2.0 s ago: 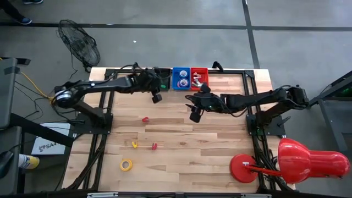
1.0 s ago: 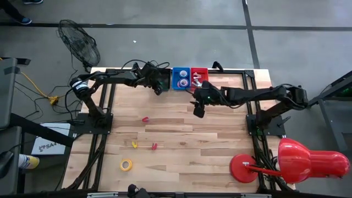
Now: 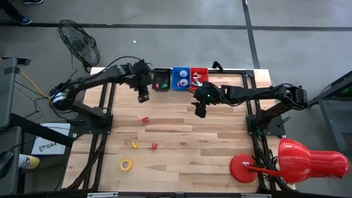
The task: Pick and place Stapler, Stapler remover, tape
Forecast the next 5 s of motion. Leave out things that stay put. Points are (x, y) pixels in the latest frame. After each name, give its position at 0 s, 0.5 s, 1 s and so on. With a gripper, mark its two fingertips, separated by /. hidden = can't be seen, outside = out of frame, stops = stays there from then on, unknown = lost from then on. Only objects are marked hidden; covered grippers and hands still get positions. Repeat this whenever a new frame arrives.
yellow tape roll: (126, 164) (126, 164) (126, 164) (126, 164) (126, 164) (126, 164) (126, 164) (126, 164) (126, 163) (133, 156) (149, 139)
robot's left gripper: (148, 88)/(149, 93) (135, 104)/(137, 110) (133, 125)/(133, 131) (131, 138)/(130, 145) (132, 151)/(129, 158) (131, 157)/(128, 163) (130, 158)/(126, 163) (130, 156)/(126, 162) (131, 155)/(128, 159) (131, 157)/(131, 157) (147, 145)/(147, 145)

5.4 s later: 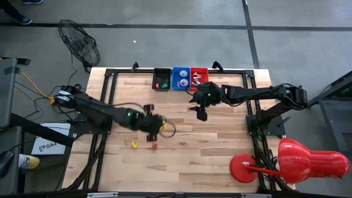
yellow tape roll: (162, 126) (169, 106) (175, 90) (176, 89) (176, 87) (176, 87) (176, 86) (177, 87) (182, 81) hidden (179, 76)
robot's left gripper: (160, 121)/(160, 122) (173, 96)/(173, 97) (172, 85)/(172, 85) (172, 84)/(173, 84) (173, 83)/(173, 83) (173, 82)/(173, 83) (173, 82)/(173, 83) (172, 82)/(174, 85) (169, 79)/(172, 86) (153, 78)/(156, 85) (147, 79)/(150, 86)
robot's right gripper: (189, 109)/(189, 103) (185, 109)/(185, 103) (183, 97)/(184, 92) (181, 92)/(184, 85) (178, 92)/(182, 83) (176, 92)/(180, 84) (177, 88)/(179, 84) (178, 88)/(179, 85) (183, 84)/(185, 80) (186, 82)/(186, 79) (179, 73)/(181, 72)

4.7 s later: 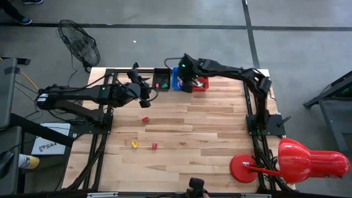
robot's left gripper: (149, 77)/(152, 85) (147, 79)/(149, 87) (146, 79)/(149, 87) (146, 79)/(149, 86) (146, 78)/(148, 86) (146, 79)/(149, 86) (146, 79)/(149, 86) (144, 83)/(145, 91) (140, 95)/(141, 102) stops
robot's right gripper: (183, 80)/(184, 77) (178, 75)/(180, 74) (177, 72)/(180, 72) (176, 76)/(179, 76) (176, 81)/(179, 80) (175, 80)/(181, 79) (178, 75)/(185, 73) (186, 73)/(191, 67) (188, 78)/(192, 71) (181, 85)/(183, 78) (175, 97)/(177, 89)

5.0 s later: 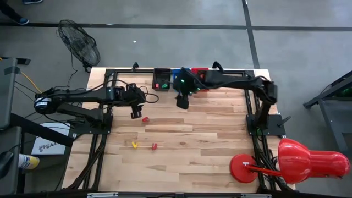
robot's left gripper: (142, 97)/(143, 104) (142, 97)/(144, 104) (143, 98)/(144, 105) (143, 98)/(144, 105) (143, 97)/(144, 105) (143, 97)/(144, 105) (144, 100)/(144, 108) (144, 105)/(143, 112) (144, 111)/(143, 118) (146, 116)/(145, 122) (147, 117)/(147, 123)
robot's right gripper: (175, 97)/(177, 89) (189, 103)/(191, 96) (208, 103)/(210, 99) (214, 108)/(213, 103) (217, 111)/(216, 104) (221, 112)/(221, 105) stops

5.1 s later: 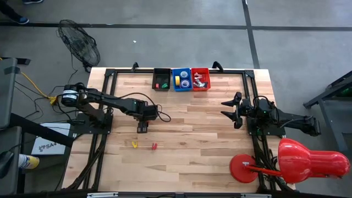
robot's left gripper: (147, 117)/(147, 123) (147, 118)/(147, 123) (155, 116)/(155, 118) (162, 90)/(163, 92) (161, 79)/(163, 81) (160, 77)/(162, 79) (159, 79)/(163, 81) (159, 82)/(161, 86) (138, 93)/(138, 99) (130, 107)/(130, 113) (131, 124)/(126, 129)

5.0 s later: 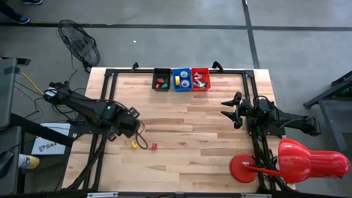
robot's left gripper: (131, 124)/(126, 129) (134, 136)/(125, 141) (140, 141)/(130, 144) (140, 141)/(131, 144) (139, 142)/(133, 145) (137, 143)/(135, 144) (154, 131)/(152, 132) (164, 91)/(164, 93) (162, 71)/(163, 73) (160, 77)/(161, 79) (160, 79)/(161, 81)

